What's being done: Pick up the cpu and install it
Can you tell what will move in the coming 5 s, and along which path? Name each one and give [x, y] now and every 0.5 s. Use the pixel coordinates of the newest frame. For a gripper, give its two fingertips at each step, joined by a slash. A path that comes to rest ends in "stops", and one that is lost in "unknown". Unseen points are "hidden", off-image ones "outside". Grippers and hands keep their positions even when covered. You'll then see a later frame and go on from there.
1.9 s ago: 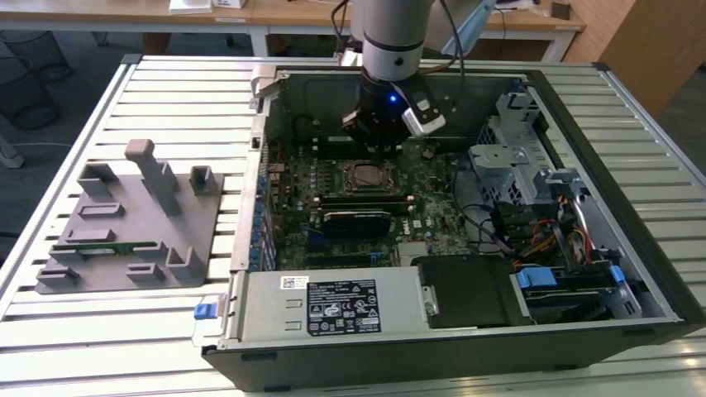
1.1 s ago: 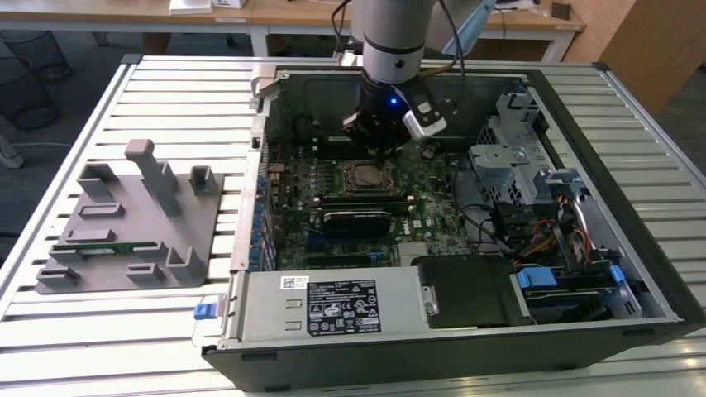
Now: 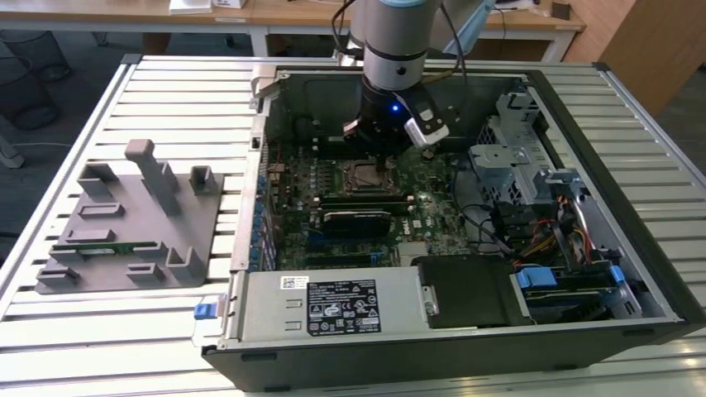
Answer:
metal CPU socket lever: [385, 176] [385, 176] [385, 176] [385, 176] [384, 177] [382, 178] [379, 180] [376, 182] [373, 184] [370, 186] [368, 188]
gripper: [378, 174]/[378, 174] [378, 174]/[378, 174] [379, 167]/[379, 167] [380, 165]/[379, 165] [381, 172]/[381, 172] [382, 179]/[382, 179] [376, 179]/[376, 179] [377, 186]/[377, 186] [372, 190]/[371, 190] [364, 191]/[364, 191] [362, 194]/[362, 194]

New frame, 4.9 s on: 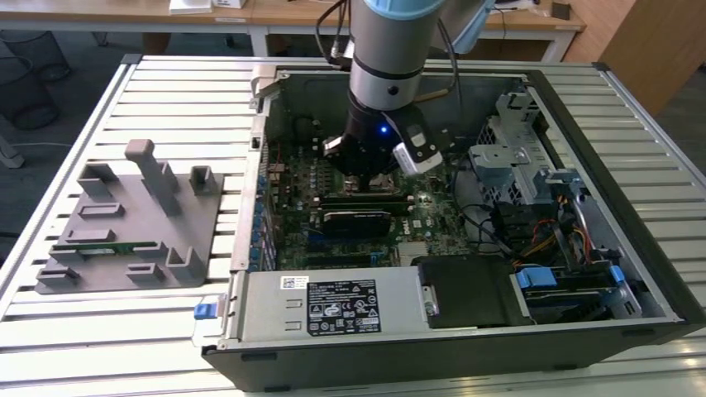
gripper: [362, 194]/[362, 194] [361, 196]/[361, 196] [360, 198]/[360, 198] [356, 200]/[356, 200] [352, 201]/[352, 201] [350, 204]/[350, 204] [349, 204]/[349, 204] stops

